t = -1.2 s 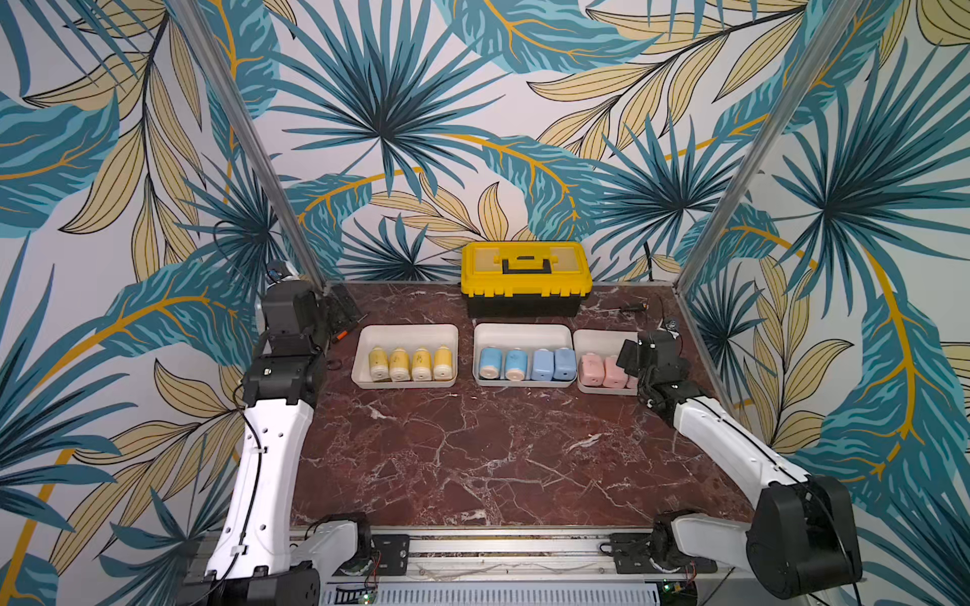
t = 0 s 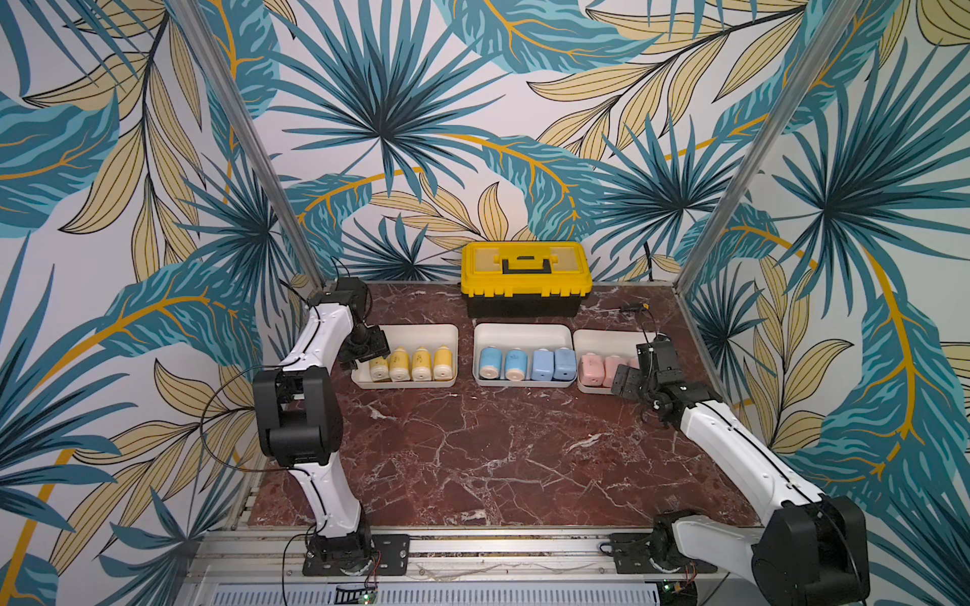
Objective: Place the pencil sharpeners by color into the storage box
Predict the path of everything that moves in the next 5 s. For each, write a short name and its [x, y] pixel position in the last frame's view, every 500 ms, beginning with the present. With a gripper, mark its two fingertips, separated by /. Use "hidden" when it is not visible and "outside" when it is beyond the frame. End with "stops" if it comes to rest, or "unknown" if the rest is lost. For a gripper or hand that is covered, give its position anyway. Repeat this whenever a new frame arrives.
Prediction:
left gripper: [380, 336]/[385, 358] [382, 342]/[380, 362] [384, 348]/[376, 365] [384, 352]/[375, 365] [383, 356]/[374, 365] [387, 346]/[383, 361] [372, 332]/[376, 356] [361, 349]/[372, 373] [366, 362]/[380, 385] [377, 363]/[389, 385] [385, 359]/[395, 383]

